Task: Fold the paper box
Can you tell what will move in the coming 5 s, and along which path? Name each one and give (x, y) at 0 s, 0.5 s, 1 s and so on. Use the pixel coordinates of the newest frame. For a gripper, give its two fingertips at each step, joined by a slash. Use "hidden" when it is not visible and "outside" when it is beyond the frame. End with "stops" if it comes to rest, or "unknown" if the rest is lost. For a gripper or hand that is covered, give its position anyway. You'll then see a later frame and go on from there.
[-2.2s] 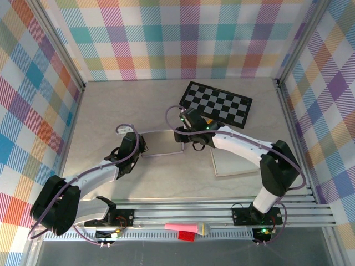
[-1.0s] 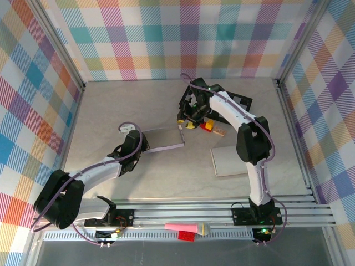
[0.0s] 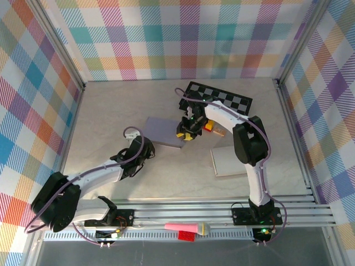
lavender paper box: (163, 132) (163, 132) (163, 132) (163, 132) (164, 133) (165, 135) (166, 136) (167, 136) (167, 137) (169, 148) (169, 152)
robot's left gripper: (145, 148)/(150, 146) (140, 139)/(149, 134) (131, 121)/(140, 115) (142, 129)/(149, 125) (144, 133)/(149, 130) (143, 139)/(149, 136) (142, 141)/(148, 139) (144, 142)/(149, 140) (147, 143)/(151, 141) (149, 154)/(152, 153) (148, 161)/(152, 160)
robot's right gripper: (178, 136)/(184, 139) (180, 132)/(187, 134) (179, 130)/(188, 134) (179, 135)/(188, 139) (181, 135)/(187, 138) (184, 137)/(189, 139) (185, 138)/(192, 140) (185, 138)/(191, 140) (183, 138)/(188, 139) (186, 147)/(190, 148) (187, 153)/(190, 154)

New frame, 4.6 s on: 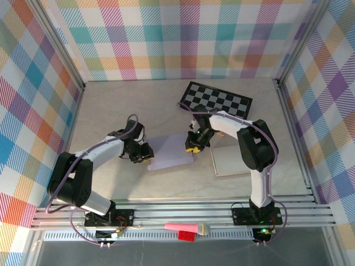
lavender paper box: (170, 151) (169, 152) (169, 152) (168, 151) (167, 149) (168, 146) (170, 144) (172, 146) (175, 151) (176, 153) (178, 154)
robot's left gripper: (149, 159)/(152, 157) (148, 161)/(151, 160) (150, 159)/(151, 159) (150, 159)/(150, 159) (148, 160)/(148, 160) (147, 159)/(149, 158) (151, 142)/(157, 143) (156, 138)/(164, 146) (165, 151)/(170, 164) (167, 154)/(170, 165) (169, 152)/(172, 159)
robot's right gripper: (187, 151)/(191, 152) (187, 153)/(191, 154) (187, 149)/(196, 150) (183, 143)/(194, 145) (176, 141)/(186, 145) (174, 140)/(179, 144) (179, 130)/(182, 135) (181, 138)/(185, 143) (184, 142)/(187, 148) (185, 147)/(188, 153) (190, 142)/(196, 154)

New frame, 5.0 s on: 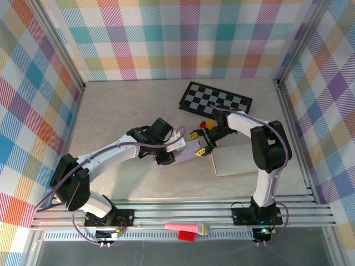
robot's right gripper: (190, 142)/(196, 154) (205, 126)/(211, 138) (197, 141)/(203, 149) (193, 144)/(199, 151) (192, 144)/(197, 149) (192, 143)/(198, 149) (202, 130)/(208, 130) (202, 134)/(206, 131) (199, 134)/(205, 131) (196, 136)/(201, 133) (199, 135)/(201, 133)

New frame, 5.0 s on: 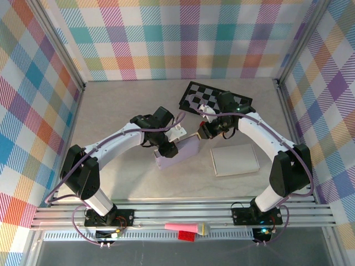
robot's left gripper: (171, 148)/(174, 153) (171, 147)/(175, 153) (171, 147)/(175, 153) (171, 147)/(175, 153) (172, 147)/(175, 152) (172, 147)/(175, 152) (172, 147)/(175, 151) (171, 142)/(175, 149) (166, 136)/(175, 145) (157, 131)/(165, 136) (139, 142)/(148, 144)

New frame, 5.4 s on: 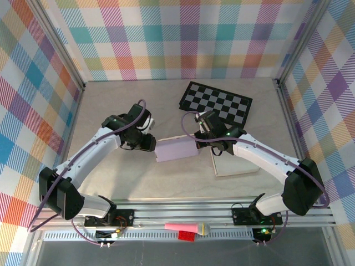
robot's left gripper: (145, 146)/(152, 147) (148, 144)/(152, 145) (151, 143)/(153, 143) (152, 141)/(152, 141) (153, 141)/(153, 141) (153, 141)/(153, 141) (153, 142)/(153, 142) (153, 143)/(153, 143) (154, 146)/(154, 146) stops
robot's right gripper: (198, 137)/(199, 136) (198, 137)/(199, 137) (198, 137)/(199, 137) (198, 137)/(199, 137) (198, 137)/(199, 137) (198, 137)/(199, 136) (198, 136)/(198, 136) (198, 138)/(198, 138) (194, 141)/(206, 146) (194, 134)/(200, 148) (198, 135)/(200, 146)

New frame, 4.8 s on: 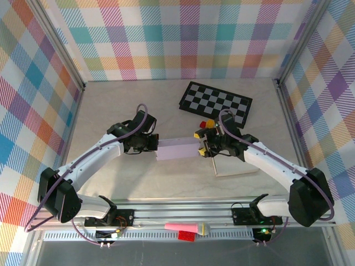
robot's left gripper: (154, 146)/(154, 146) (154, 146)/(154, 146) (153, 149)/(158, 148) (145, 141)/(152, 136) (150, 146)/(155, 142) (151, 148)/(155, 144) (152, 148)/(155, 146) (153, 148)/(155, 146) (152, 148)/(154, 147) (154, 152)/(156, 151) (147, 161)/(153, 158)
robot's right gripper: (196, 136)/(199, 148) (197, 137)/(200, 145) (197, 138)/(199, 143) (197, 138)/(199, 143) (197, 138)/(199, 142) (197, 139)/(199, 143) (197, 140)/(200, 145) (198, 141)/(201, 147) (196, 133)/(201, 148) (191, 136)/(196, 150) (188, 143)/(192, 152)

